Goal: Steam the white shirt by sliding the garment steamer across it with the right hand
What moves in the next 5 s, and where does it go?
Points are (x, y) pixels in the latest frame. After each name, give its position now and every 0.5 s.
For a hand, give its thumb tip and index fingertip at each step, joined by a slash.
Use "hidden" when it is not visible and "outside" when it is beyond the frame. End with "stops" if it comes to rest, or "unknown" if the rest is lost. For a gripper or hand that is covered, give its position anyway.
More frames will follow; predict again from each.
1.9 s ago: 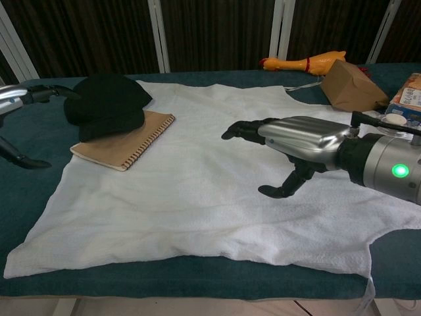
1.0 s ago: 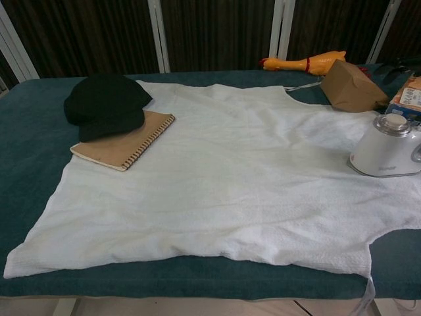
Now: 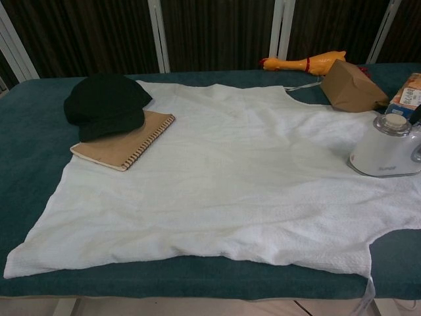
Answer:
white garment steamer: (397, 147) (397, 147) (399, 150) (400, 152) (378, 132) (326, 133) (311, 159) (330, 168) (346, 137) (350, 142) (377, 169)
right robot hand: (420, 151)/(408, 123) (420, 155)/(414, 127) (420, 160)/(417, 130) outside (392, 134)/(384, 109) (339, 137)/(332, 113) (326, 159)/(314, 135) (348, 166)/(332, 142) (359, 138)/(348, 114) (362, 144)/(352, 120) (399, 171)/(380, 142)

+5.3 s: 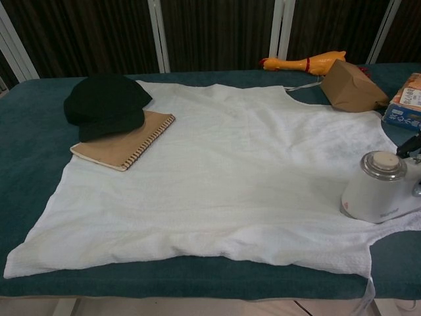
white garment steamer: (393, 186) (355, 134) (311, 147) (334, 183) (359, 153) (395, 139) (414, 144) (418, 151) (419, 163) (420, 176) (420, 178)
right robot hand: (420, 188)/(397, 155) (368, 138)/(357, 111) (322, 147)/(312, 124) (351, 180)/(333, 156) (379, 152)/(362, 125) outside outside outside outside outside outside

